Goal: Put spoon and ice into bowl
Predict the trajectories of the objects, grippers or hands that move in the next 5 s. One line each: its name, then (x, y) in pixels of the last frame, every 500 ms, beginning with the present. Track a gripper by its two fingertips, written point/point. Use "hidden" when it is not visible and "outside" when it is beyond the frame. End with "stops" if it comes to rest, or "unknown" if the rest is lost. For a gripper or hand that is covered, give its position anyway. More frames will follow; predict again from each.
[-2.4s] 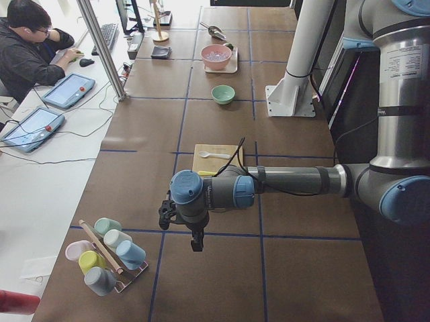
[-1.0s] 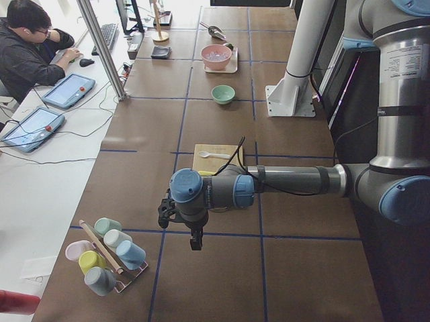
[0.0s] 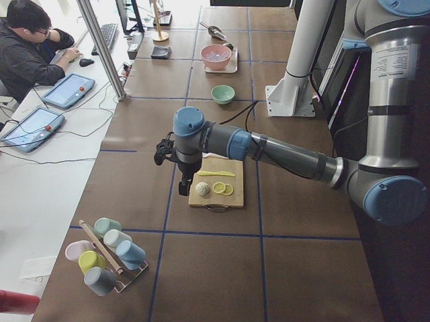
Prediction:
white plastic spoon: (214, 156) (214, 156) (214, 156) (214, 156) (214, 156) (214, 156) (214, 156) (214, 156) (214, 156) (215, 148) (216, 132)
robot's left gripper: (186, 190)/(194, 169) (196, 162)/(201, 145) (207, 154)/(209, 138) (209, 158)/(213, 143) (212, 161)/(215, 147) (212, 162)/(215, 149) (213, 161)/(215, 151) (213, 160)/(215, 152) (213, 159)/(214, 154) (214, 155)/(214, 153) (216, 140)/(216, 138)

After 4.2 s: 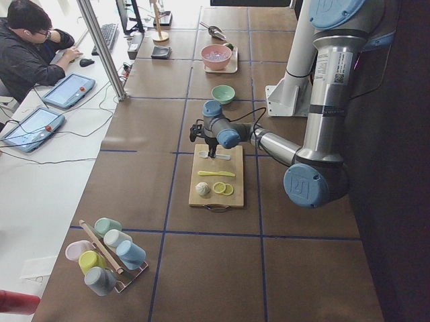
white plastic spoon: (214, 156) (215, 141) (218, 124) (224, 104) (228, 91) (228, 92) (228, 93) (228, 93) (228, 93) (228, 93) hidden
robot's left gripper: (213, 157)/(214, 155) (215, 151)/(216, 148) (216, 125)/(216, 122) (227, 101)/(227, 99) (229, 93)/(228, 91) (227, 90)/(227, 88) (227, 90)/(227, 87) (226, 92)/(225, 81) (216, 98)/(217, 87) (210, 114)/(213, 101) (207, 134)/(212, 119)
robot's right gripper: (214, 2)/outside (214, 2)/outside (212, 0)/outside (210, 1)/outside (208, 4)/outside (207, 9)/(208, 5) (208, 11)/(209, 7) (208, 13)/(209, 9) (209, 22)/(209, 17) (212, 36)/(212, 31) (217, 49)/(216, 43)

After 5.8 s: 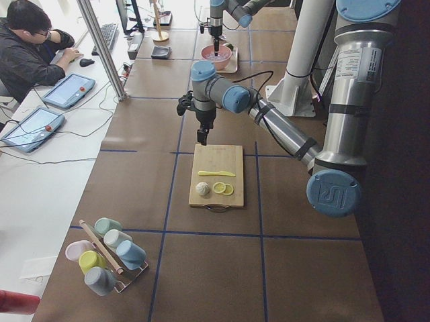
clear ice cube: (218, 58) (218, 58) (218, 58) (218, 58) (218, 59) (218, 61) (219, 67) (222, 82) (221, 91) (220, 97) (220, 97)
robot's left gripper: (204, 145)/(211, 130) (204, 145)/(211, 129) (205, 144)/(211, 129) (205, 144)/(211, 129) (205, 144)/(211, 129) (204, 147)/(211, 131) (194, 167)/(204, 151) (193, 194)/(202, 174) (197, 208)/(206, 186) (199, 212)/(207, 191) (200, 230)/(207, 206)
robot's right gripper: (217, 57)/(216, 50) (219, 59)/(218, 53) (220, 60)/(219, 54) (220, 60)/(220, 56) (220, 57)/(220, 55) (218, 56)/(218, 54) (219, 68)/(219, 66) (223, 84)/(222, 81) (223, 86)/(223, 83) (221, 81)/(220, 74) (212, 54)/(211, 46)

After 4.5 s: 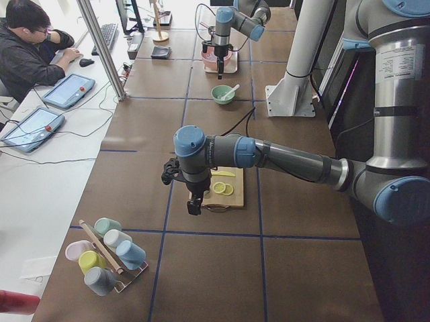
robot's left gripper: (199, 213)/(207, 191) (200, 230)/(207, 206) (198, 235)/(205, 211) (193, 239)/(198, 214) (193, 240)/(196, 215) (194, 240)/(196, 215) stops
robot's right gripper: (221, 80)/(220, 73) (212, 54)/(210, 46) (202, 25)/(199, 18) (205, 5)/outside outside stops

